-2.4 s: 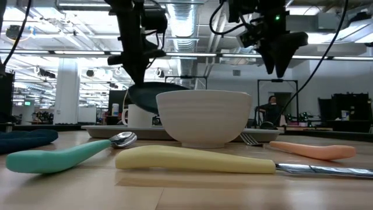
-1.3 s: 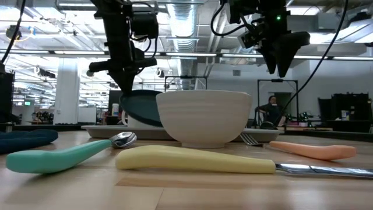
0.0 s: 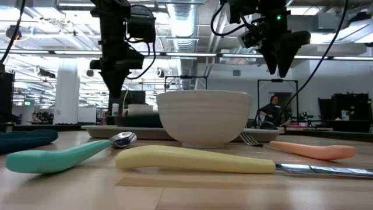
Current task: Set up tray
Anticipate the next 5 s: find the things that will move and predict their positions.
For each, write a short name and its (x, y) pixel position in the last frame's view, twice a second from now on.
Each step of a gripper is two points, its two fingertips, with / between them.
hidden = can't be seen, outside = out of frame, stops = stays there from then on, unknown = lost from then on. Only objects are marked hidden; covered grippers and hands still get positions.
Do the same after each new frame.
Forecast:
robot's left gripper: (116, 97)/(117, 98) (122, 122)/(122, 122) (128, 126)/(128, 126) (139, 125)/(139, 125) (142, 125)/(142, 125) (145, 92)/(145, 92) (133, 45)/(133, 45) (125, 39)/(125, 39) (120, 30)/(120, 30) (126, 23)/(125, 23) (124, 34)/(119, 29)
robot's right gripper: (284, 77)/(274, 74) (285, 77)/(275, 75) (286, 77)/(276, 75) (285, 77)/(275, 75) (285, 78)/(275, 75) (286, 79)/(277, 78) (302, 93)/(290, 99) (261, 94)/(256, 100) (233, 92)/(230, 94) (221, 88)/(218, 91) (221, 88)/(216, 92)

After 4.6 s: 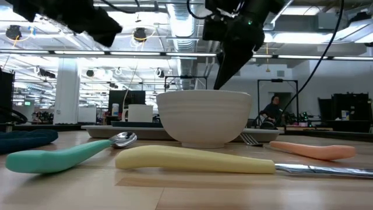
white ribbed bowl: (204, 118) (204, 118) (204, 118) (204, 118) (196, 95) (185, 67) (171, 70) (153, 92) (153, 107) (152, 108) (149, 113)
robot's left gripper: (121, 27)/(118, 25) (123, 35)/(118, 30) (120, 36)/(115, 30) (120, 39)/(116, 34) (120, 39)/(116, 34) (115, 38)/(111, 33) (113, 33)/(109, 28) (113, 37)/(108, 32) stops
robot's right gripper: (219, 85)/(216, 89) (223, 91)/(218, 94) (215, 93)/(211, 97) (212, 116)/(210, 117) (215, 113)/(214, 113) (192, 76)/(192, 76) (179, 77)/(179, 77) (163, 96)/(163, 96) (165, 107)/(165, 107) (165, 108)/(165, 108) (162, 106)/(164, 108)

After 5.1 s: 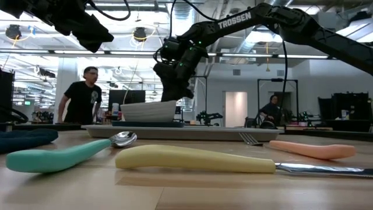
robot's left gripper: (112, 38)/(108, 33) (112, 38)/(108, 34) (112, 38)/(108, 34) (112, 39)/(108, 34) (112, 40)/(107, 36) (111, 46)/(108, 42) (114, 58)/(111, 54) (123, 62)/(120, 57) (69, 68)/(66, 56) outside outside
robot's right gripper: (161, 106)/(163, 107) (160, 105)/(163, 107) (161, 105)/(163, 107) (163, 106)/(168, 108) (171, 91)/(177, 94) (208, 75)/(211, 78) (234, 85)/(235, 88) (253, 79)/(252, 83) (259, 81)/(256, 85) (258, 80)/(255, 84) (253, 78)/(251, 82)

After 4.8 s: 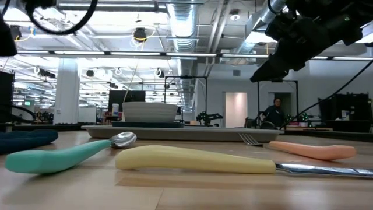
dark blue cloth napkin: (22, 141) (20, 142) (20, 142) (20, 142) (29, 140) (35, 139) stops

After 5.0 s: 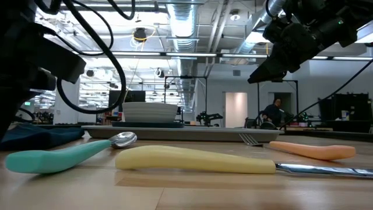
dark blue cloth napkin: (34, 138) (34, 138) (55, 79) (90, 65) (95, 63) (100, 60) (105, 59) (105, 62) (122, 66) (166, 50) (220, 32)
robot's left gripper: outside outside (54, 32)/(54, 32) (78, 1)/(78, 1) outside outside (99, 1)/(99, 1) (99, 1)/(99, 1) (102, 4)/outside outside outside
robot's right gripper: (250, 78)/(249, 82) (251, 79)/(249, 82) (246, 66)/(243, 69) (227, 37)/(222, 40) (178, 26)/(175, 29) (143, 2)/(142, 6) outside (128, 5)/(128, 6) (134, 15)/(134, 15) outside outside

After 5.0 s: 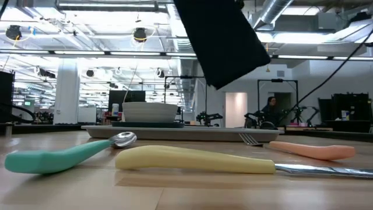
dark blue cloth napkin: (220, 32) (223, 47) (227, 36) (233, 29) (229, 79) (226, 112) (224, 117) (223, 122) (225, 124) (227, 124) (230, 125)
robot's left gripper: outside (149, 4)/outside (156, 6)/outside (137, 18)/(131, 13) (139, 16)/(134, 13) (139, 16)/(134, 13) stops
robot's right gripper: outside (220, 0)/(220, 0) outside outside (217, 49)/(217, 49) (222, 91)/(222, 91) (219, 104)/(219, 104) (218, 121)/(218, 121) (222, 124)/(222, 124) stops

